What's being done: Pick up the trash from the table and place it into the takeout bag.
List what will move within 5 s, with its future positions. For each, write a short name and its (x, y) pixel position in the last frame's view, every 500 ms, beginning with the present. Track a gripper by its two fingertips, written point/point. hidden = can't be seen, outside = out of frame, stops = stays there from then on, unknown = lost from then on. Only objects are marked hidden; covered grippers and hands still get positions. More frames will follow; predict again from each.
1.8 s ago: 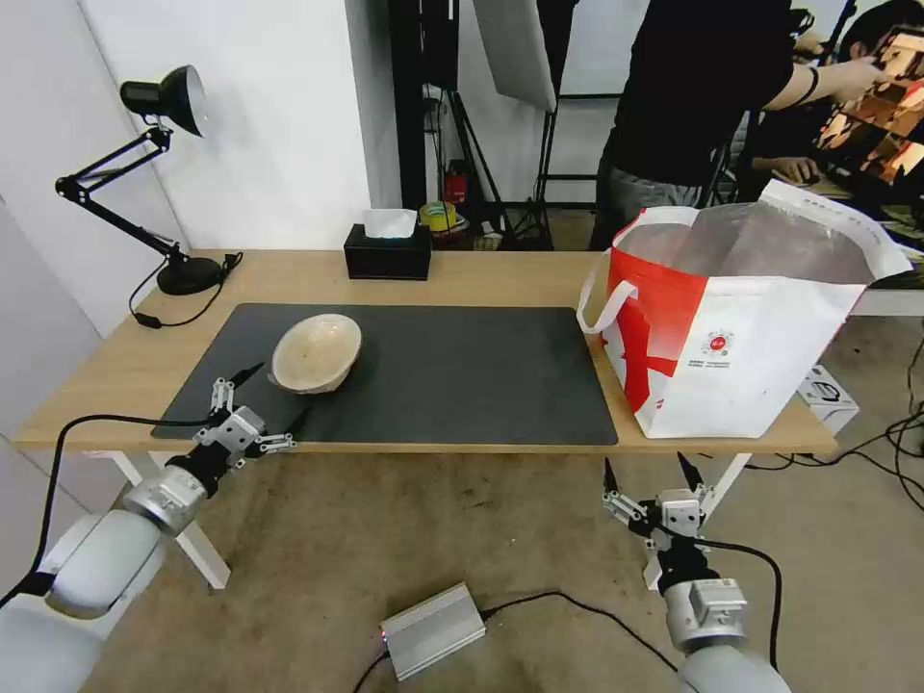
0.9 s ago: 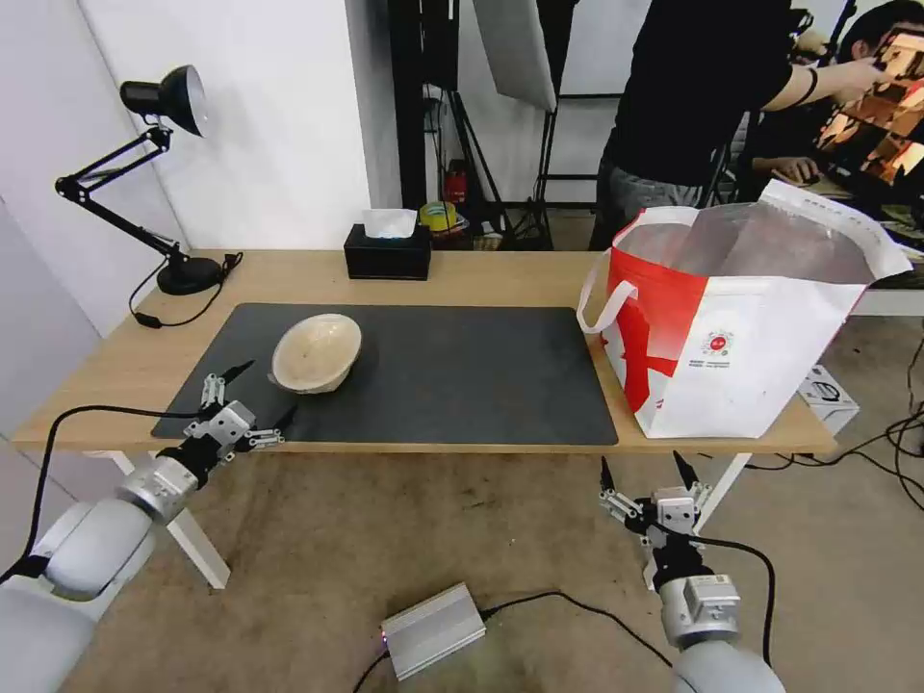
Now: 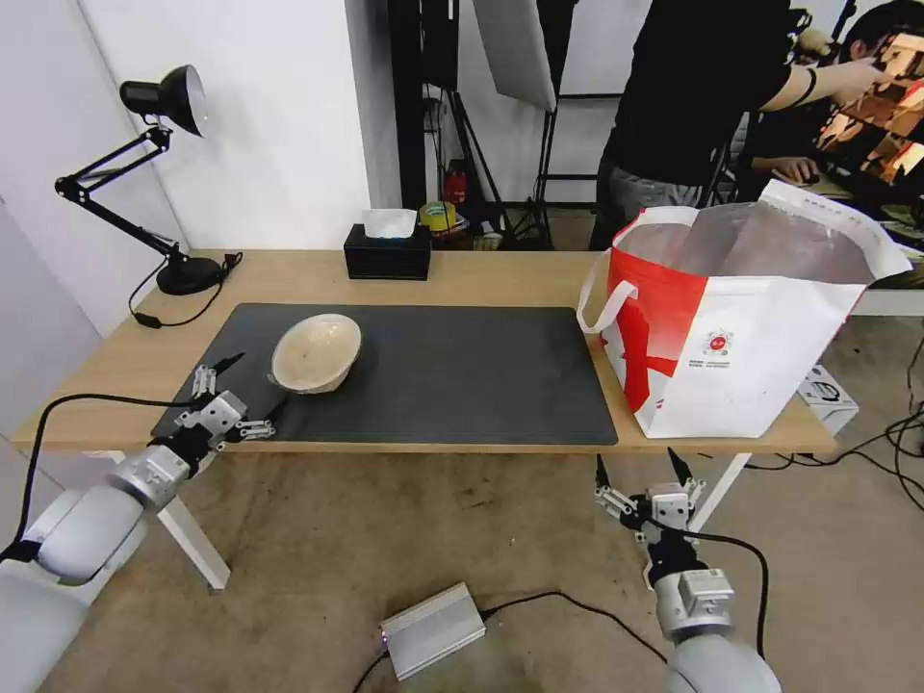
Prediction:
robot's left gripper: (239, 355)/(287, 400) (237, 353)/(285, 398) (237, 344)/(286, 389) (250, 339)/(297, 384) (259, 330)/(307, 376) (273, 328)/(321, 375) (291, 339)/(338, 384) (291, 351)/(337, 394) (288, 356)/(333, 398) (279, 359)/(324, 401) (279, 356)/(324, 397)

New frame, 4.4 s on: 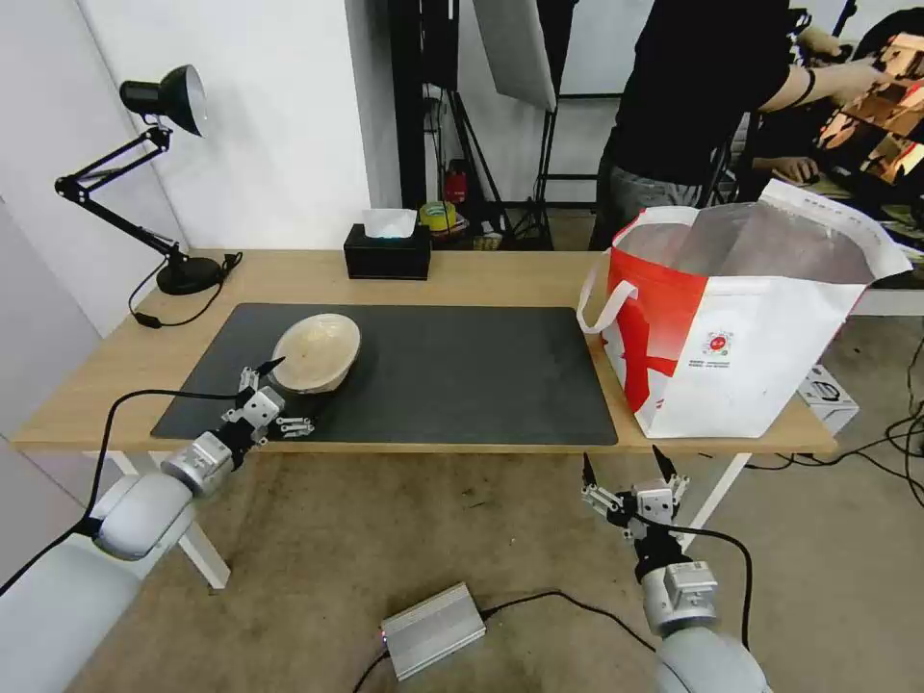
beige disposable bowl: (316, 354) (316, 354) (316, 354) (316, 354) (316, 354) (315, 351) (314, 344) (310, 341) (308, 341) (331, 313) (361, 279)
robot's left gripper: (280, 359)/(325, 400) (278, 356)/(323, 397) (284, 356)/(327, 397) (284, 354)/(327, 395) (277, 350)/(320, 391) (287, 352)/(321, 384) (305, 361)/(318, 374) (313, 366)/(319, 372) (315, 369)/(315, 369) (321, 347)/(322, 348) (358, 315)/(359, 315)

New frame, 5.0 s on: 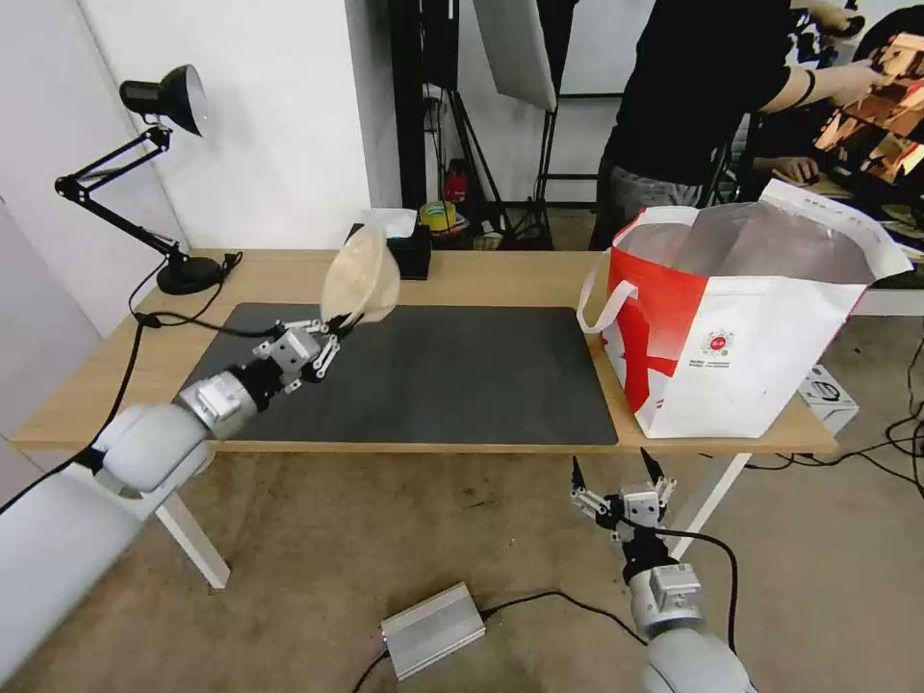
beige disposable bowl: (361, 279) (416, 246) (471, 213) (530, 195) (589, 180) (636, 170) (664, 166) (700, 176) (705, 189) (711, 197) (719, 198)
robot's left gripper: (358, 315)/(359, 315) (405, 281)/(405, 281) (461, 249)/(461, 249) (520, 232)/(520, 232) (577, 214)/(577, 215) (614, 217)/(614, 217) (643, 211)/(643, 211) (677, 221)/(677, 221) (678, 234)/(678, 234) (687, 238)/(687, 238) (694, 238)/(694, 238)
robot's right gripper: (644, 452)/(576, 460) (641, 452)/(573, 461) (640, 456)/(573, 465) (644, 458)/(576, 466) (647, 461)/(579, 468) (651, 464)/(584, 471) (655, 465)/(587, 471) stops

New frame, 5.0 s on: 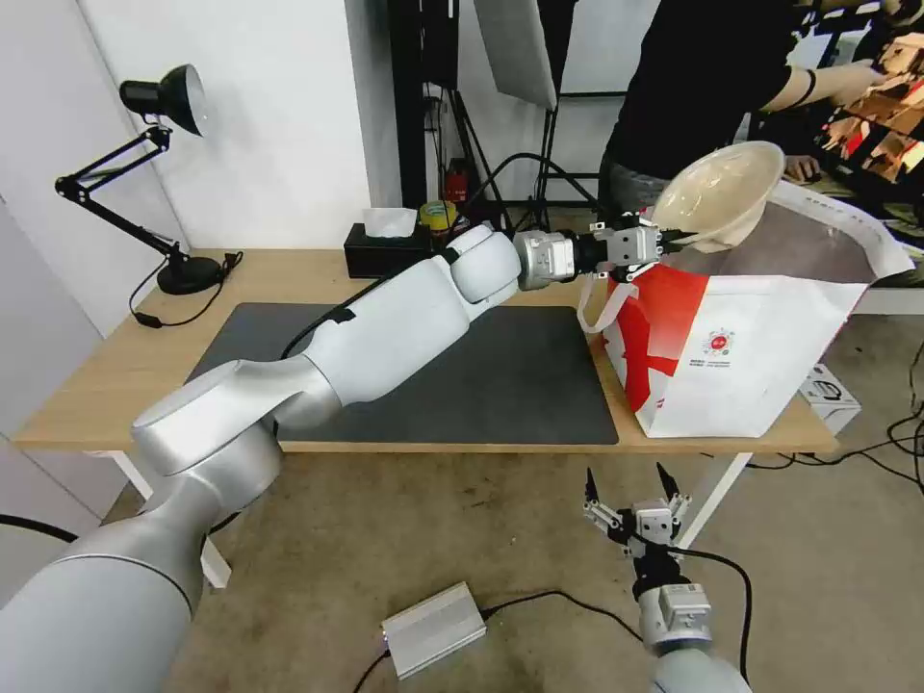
beige disposable bowl: (719, 198) (710, 264) hidden hidden hidden hidden hidden hidden hidden hidden hidden
robot's left gripper: (694, 238)/(694, 238) (707, 224)/(707, 250) (704, 203)/(702, 271) (693, 187)/(693, 267) (631, 106)/(654, 189) (456, 44)/(510, 116) (297, 112)/(367, 169) (219, 216)/(297, 257) (181, 332)/(264, 351) (170, 401)/(255, 408) (180, 453)/(265, 451)
robot's right gripper: (660, 467)/(590, 472) (659, 467)/(590, 472) (660, 467)/(591, 472) (661, 465)/(592, 470) (663, 463)/(593, 467) (662, 460)/(592, 465) (661, 457)/(590, 463) (665, 458)/(594, 463) (677, 456)/(605, 460) (686, 460)/(613, 462) (685, 459)/(611, 460)

